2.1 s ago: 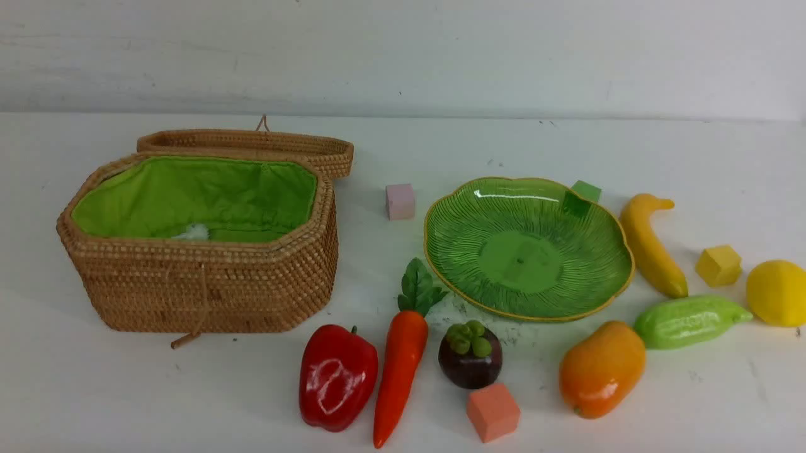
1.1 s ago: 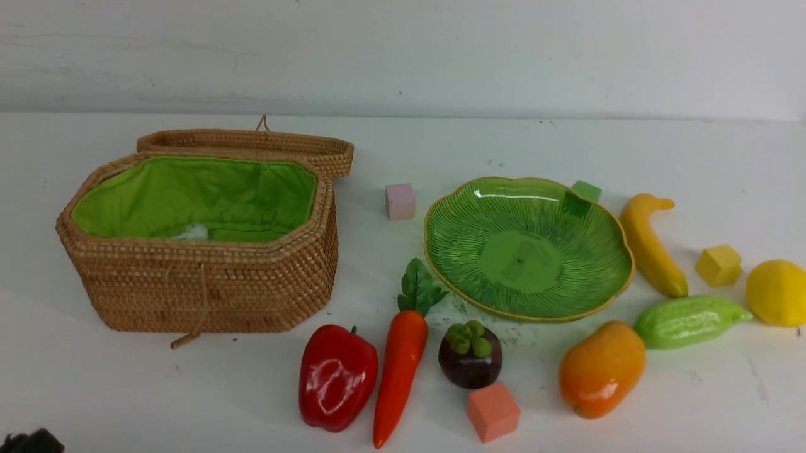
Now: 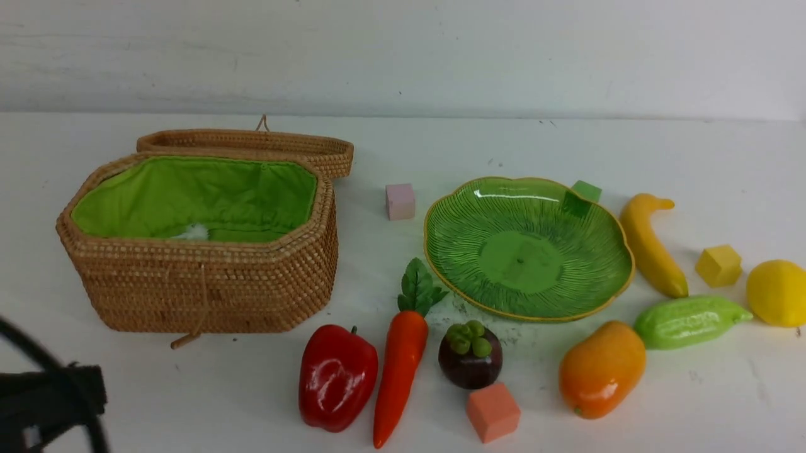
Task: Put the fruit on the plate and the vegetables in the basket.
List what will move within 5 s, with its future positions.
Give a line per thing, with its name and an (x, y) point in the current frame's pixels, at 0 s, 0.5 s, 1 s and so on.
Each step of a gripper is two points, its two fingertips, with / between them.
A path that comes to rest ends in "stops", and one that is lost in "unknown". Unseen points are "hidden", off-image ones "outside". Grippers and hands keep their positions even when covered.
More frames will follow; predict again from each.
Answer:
red bell pepper: (338, 377) (338, 377) (338, 377) (341, 377) (347, 377) (353, 377) (354, 377) (344, 372) (328, 343) (278, 227) (225, 191)
robot's left gripper: (94, 387)/(95, 387) (181, 386)/(181, 386) (289, 404)/(309, 411) (300, 367)/(373, 387) (308, 370)/(376, 391) (313, 380)/(373, 403) (318, 382)/(371, 404) (302, 374)/(357, 394) (296, 381)/(354, 411) (194, 176)/(237, 240) (154, 148)/(184, 203)

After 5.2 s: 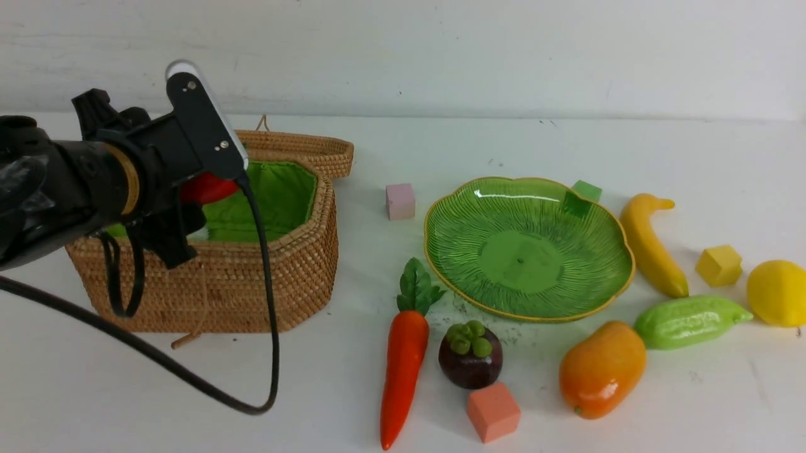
red bell pepper: (204, 176) (220, 223) hidden (195, 238) (195, 238) (195, 238) hidden hidden (195, 238) stops
orange carrot with leaves: (407, 351) (407, 351) (407, 351) (407, 351) (416, 351) (426, 351) (410, 314) (379, 210) (281, 153) (237, 178) hidden
robot's left gripper: (163, 151)/(194, 205) (145, 144)/(191, 207) (247, 214)/(267, 219) (359, 408)/(406, 427) (370, 374)/(426, 396) (383, 393)/(427, 417) (377, 391)/(403, 403) (341, 265)/(370, 286) (191, 157)/(205, 190) (169, 188)/(175, 219) (154, 167)/(166, 210)

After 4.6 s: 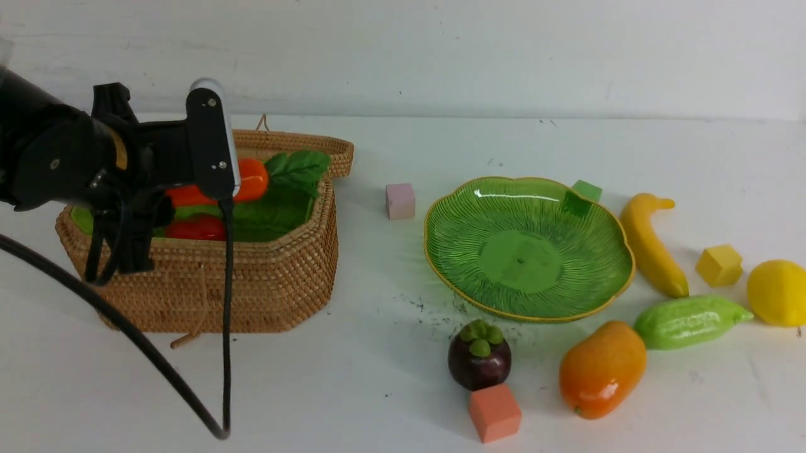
dark purple mangosteen: (480, 357) (478, 357) (477, 357) (477, 357) (477, 357) (477, 357) (476, 359) hidden hidden hidden (499, 234)
robot's left gripper: (164, 180)/(169, 211) (154, 166)/(166, 211) (220, 162)/(245, 186) (420, 390)/(425, 393) (474, 341)/(545, 372) (457, 327)/(521, 356) (459, 343)/(515, 367) (431, 349)/(483, 372) (513, 208)/(569, 239) (509, 216)/(557, 240) (498, 178)/(560, 199)

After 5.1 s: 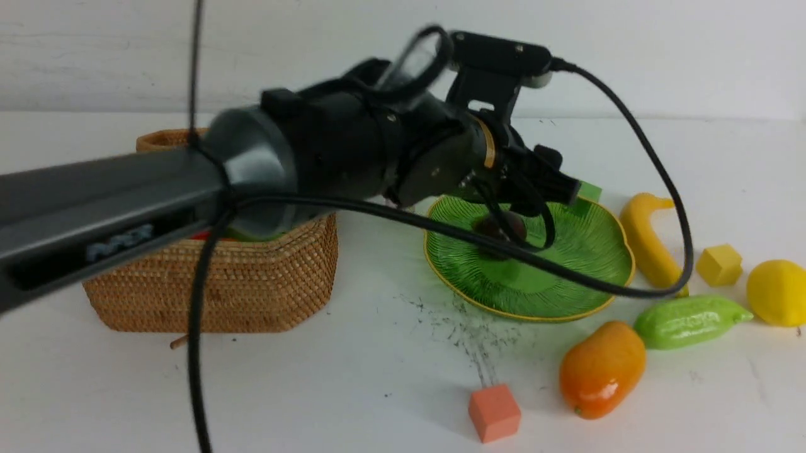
dark purple mangosteen: (499, 234) (492, 206) (499, 214) stops
orange mango: (602, 369) (602, 369) (602, 369) (604, 368) (614, 367) (619, 349) (612, 255) (565, 247) (570, 255) stops
robot's left gripper: (491, 168)/(547, 184) (357, 165)/(357, 165) (95, 331)/(95, 331) (113, 358)/(113, 358) (117, 378)/(118, 378) (119, 381)/(119, 381) (111, 307)/(111, 307) (111, 273)/(111, 273) (114, 279)/(114, 280) (114, 296)/(114, 297) (111, 332)/(112, 333)
robot's right gripper: outside (797, 340)/outside (642, 352)/(669, 353) (581, 348)/(651, 367) (576, 371)/(639, 389) (592, 393)/(656, 402) (568, 233)/(628, 239) (532, 260)/(589, 258) (678, 242)/(708, 217) (722, 302)/(749, 275) (701, 333)/(721, 287)

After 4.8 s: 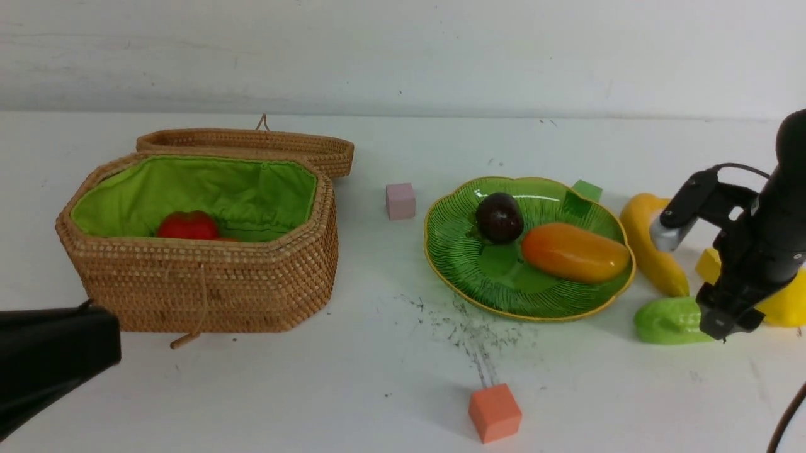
light green gourd: (693, 320) (683, 321) (683, 356) (466, 195) (282, 97) (242, 225) (247, 235) stops
robot's left gripper: (111, 331)/(112, 332) (111, 334)/(112, 335) (115, 342)/(116, 343) (98, 347)/(99, 349) outside outside (51, 318)/(55, 320) (102, 385)/(106, 389) (108, 378)/(112, 383) (109, 372)/(113, 376) (112, 378)/(116, 383)
robot's right gripper: (709, 332)/(736, 286) (683, 356)/(700, 315) (683, 391)/(704, 369) (619, 287)/(663, 279) (227, 119)/(271, 98) (203, 183)/(258, 146) (419, 103)/(424, 98) (697, 187)/(705, 186) (650, 258)/(689, 250) (639, 275)/(672, 262) (640, 280)/(661, 272)

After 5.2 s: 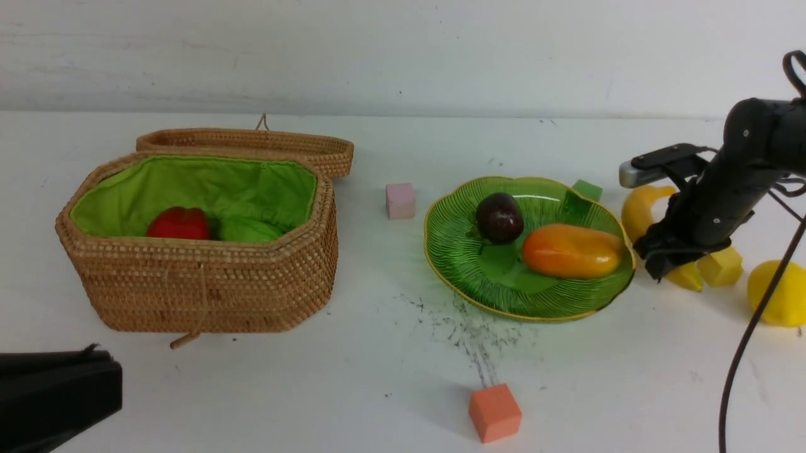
yellow banana: (656, 238) (577, 143) (536, 212) (504, 267) stops
yellow lemon: (778, 293) (778, 293) (778, 293) (778, 293) (778, 293) (778, 293) (774, 282) (773, 279) (775, 275) (745, 234) (570, 136)
robot's left gripper: (112, 376)/(116, 381) (98, 263)/(102, 268) (98, 265)/(102, 270) (98, 263)/(102, 268) (99, 266)/(104, 272) (108, 283)/(113, 289) (117, 291)/(122, 297) (117, 294)/(122, 300) (117, 295)/(122, 302) (111, 294)/(117, 301) (80, 251)/(87, 258)
robot's right gripper: (651, 272)/(672, 263) (581, 188)/(601, 175) (523, 279)/(533, 260) (544, 262)/(564, 230) (779, 189)/(792, 187) (757, 264)/outside (739, 280)/(799, 297) (738, 282)/(795, 296) (740, 286)/(797, 300) (725, 228)/(782, 242) (541, 146)/(588, 138)

